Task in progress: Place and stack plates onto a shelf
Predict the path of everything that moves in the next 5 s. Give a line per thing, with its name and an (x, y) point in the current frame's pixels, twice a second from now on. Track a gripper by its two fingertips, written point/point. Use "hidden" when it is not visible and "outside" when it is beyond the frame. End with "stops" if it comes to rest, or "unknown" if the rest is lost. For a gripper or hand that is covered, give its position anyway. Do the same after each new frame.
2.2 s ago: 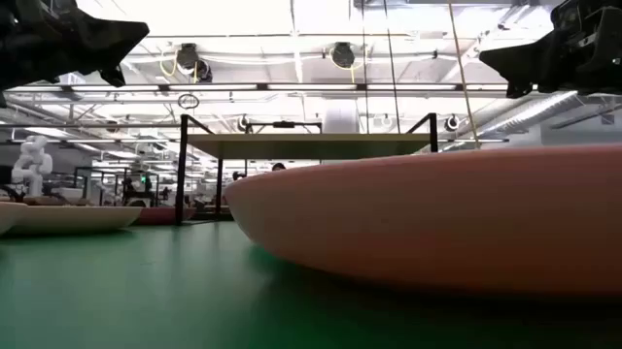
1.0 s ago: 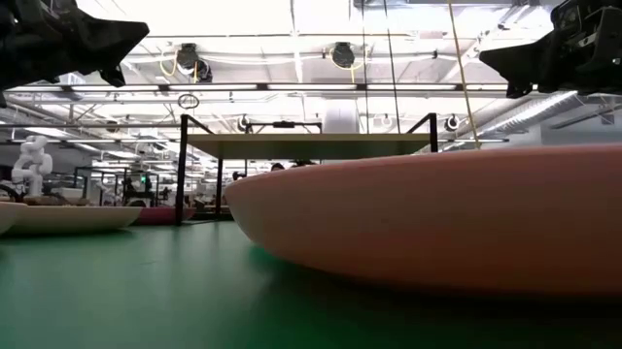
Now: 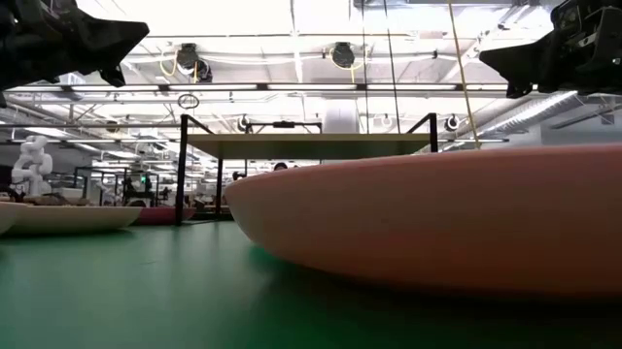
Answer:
magenta plate: (145, 215) (145, 215) (145, 215) (145, 215) (145, 215) (145, 215) (145, 215) (145, 215) (145, 215) (147, 207) (152, 194)
robot's left gripper: (148, 28)/(147, 27) (148, 28)/(147, 27) (148, 28)/(147, 27) (148, 28)/(147, 26) outside (142, 11)/(142, 10) (169, 61)/(169, 61) (175, 109)/(175, 109) (155, 164)/(157, 166) (139, 203)/(139, 206) (131, 218)/(131, 222)

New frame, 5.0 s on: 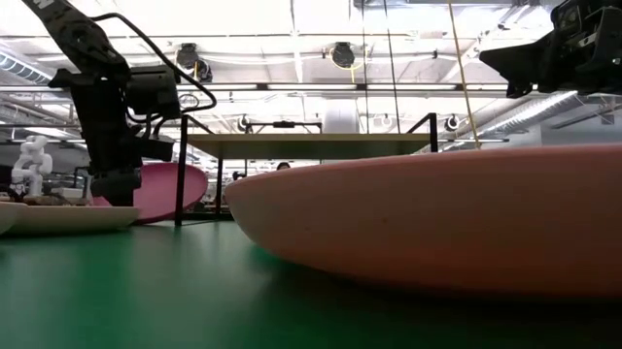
magenta plate: (152, 194) (156, 215) (158, 214) (159, 213) (161, 214) (163, 215) (165, 215) (170, 213) (143, 201) (146, 144) (216, 95)
robot's left gripper: (131, 218)/(131, 222) (141, 208)/(141, 210) (141, 210)/(141, 213) (140, 219)/(140, 222) (140, 215)/(139, 218) (145, 205)/(145, 209) (145, 207)/(146, 210) (143, 217)/(144, 222) (130, 218)/(130, 218) (142, 156)/(143, 156) (245, 68)/(245, 69)

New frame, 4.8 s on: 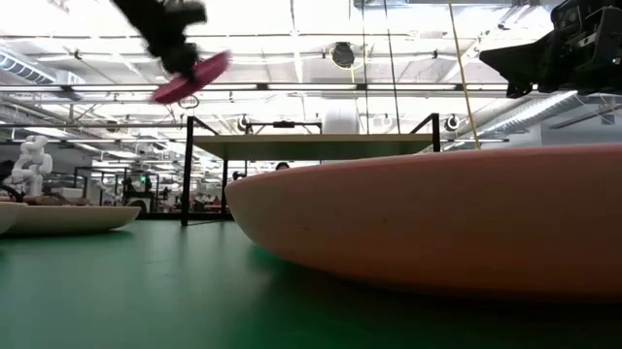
magenta plate: (191, 79) (255, 120) (246, 129) stops
wooden shelf with black frame: (312, 160) (308, 160) (295, 161) stops
robot's left gripper: (205, 84)/(205, 84) (239, 130)/(239, 131) (233, 126)/(232, 128) (235, 104)/(234, 108) (250, 30)/(249, 27) (223, 1)/outside outside outside (250, 22)/(251, 16) (273, 30)/(275, 21) (275, 29)/(277, 20)
robot's right gripper: (483, 64)/(483, 64) (483, 64)/(483, 64) (483, 64)/(483, 64) (483, 64)/(483, 64) (483, 64)/(483, 64) (483, 66)/(483, 66) (483, 61)/(483, 61) (489, 30)/(489, 30) (471, 42)/(471, 42) (443, 85)/(443, 85) (441, 137)/(426, 139)

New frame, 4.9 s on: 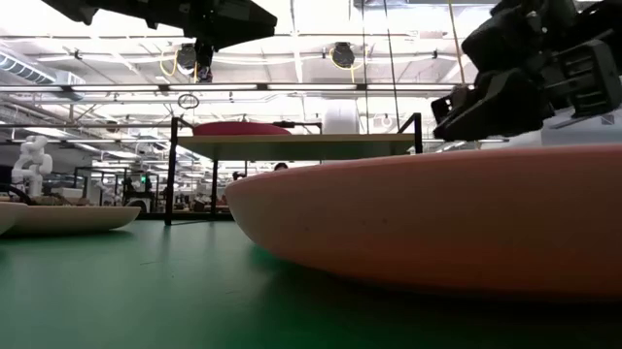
dark green plate: hidden hidden hidden hidden hidden hidden hidden (365, 137) (311, 41) (282, 51) (262, 93)
robot's left gripper: (275, 29)/(277, 20) (269, 30)/(271, 21) (245, 8)/outside (245, 8)/outside (243, 0)/outside outside outside outside outside outside outside
robot's right gripper: (447, 130)/(434, 133) (430, 194)/(413, 189) (419, 207)/(406, 200) (407, 192)/(407, 192) (402, 50)/(402, 50) (451, 141)/(448, 140) (468, 216)/(448, 203) (446, 183)/(445, 182) (342, 30)/(342, 30) (274, 79)/(274, 79) (265, 105)/(265, 105)

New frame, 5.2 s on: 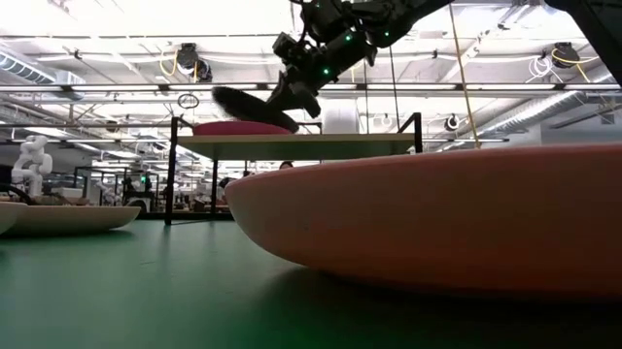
robot's left gripper: outside outside outside outside (201, 66)/(201, 61) (142, 121)/(140, 115) (15, 148)/outside outside outside outside outside
robot's right gripper: (267, 107)/(267, 106) (260, 104)/(259, 103) (259, 97)/(258, 91) (312, 34)/(308, 34) outside outside/(396, 1) outside/(400, 7) stops

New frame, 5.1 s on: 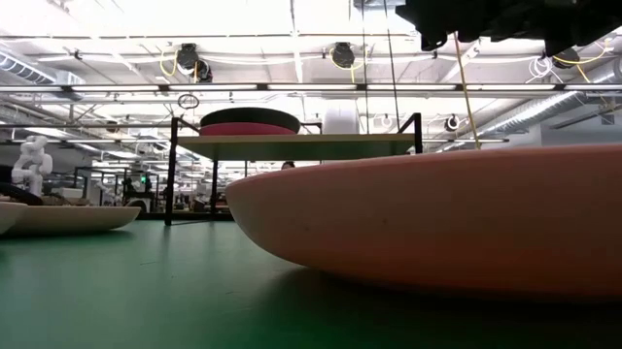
beige plate: (8, 218) (6, 210) (7, 220) (83, 47) (244, 19) (249, 52) (254, 84) (251, 99) (251, 108) (252, 115) (252, 120)
robot's left gripper: outside outside outside outside (224, 22)/(223, 22) (259, 44)/(259, 44) (247, 87)/(246, 87) (240, 103)/(239, 104) (235, 105)/(234, 107) (232, 91)/(230, 95) (224, 43)/(224, 44)
robot's right gripper: outside/(399, 5) outside/(399, 5) outside/(399, 5) outside/(399, 5) outside/(399, 1) (411, 4)/(400, 13) outside/(399, 2) outside/(399, 5) outside/(400, 8) outside/(399, 8) (401, 25)/(394, 32)

